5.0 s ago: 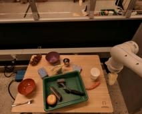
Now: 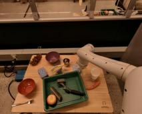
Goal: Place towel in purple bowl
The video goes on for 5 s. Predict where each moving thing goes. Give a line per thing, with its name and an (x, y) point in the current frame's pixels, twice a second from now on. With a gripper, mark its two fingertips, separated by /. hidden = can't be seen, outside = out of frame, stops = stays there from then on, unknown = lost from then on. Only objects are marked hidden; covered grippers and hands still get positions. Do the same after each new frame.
robot's right gripper: (83, 75)/(75, 64) (83, 75)/(75, 65) (83, 75)/(75, 65) (83, 76)/(76, 66) (81, 74)/(77, 69) (80, 71)/(80, 70) (80, 68)/(79, 67) (80, 68)/(76, 64) (80, 70)/(72, 61) stops

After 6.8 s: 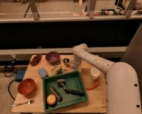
small blue-gray towel: (76, 67) (76, 67) (76, 67) (78, 67) (78, 67) (77, 67) (75, 63) (73, 60) (67, 59) (62, 58) (58, 57)
robot's right gripper: (78, 72)/(68, 65) (79, 74)/(69, 66) (79, 73)/(71, 67) (77, 71)/(74, 69) (76, 70)/(75, 70) (77, 66)/(76, 66) (76, 62)/(75, 62) (73, 59)/(72, 59) (69, 57)/(68, 56) (62, 56)/(61, 56) (59, 56)/(58, 56)

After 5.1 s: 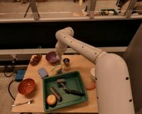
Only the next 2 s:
small blue-gray towel: (58, 57) (57, 57) (56, 57) (55, 56) (55, 56)
robot's right gripper: (59, 56)/(58, 55) (57, 56)/(56, 55) (57, 55)/(56, 55) (56, 55)/(55, 54) (55, 54)/(54, 54)

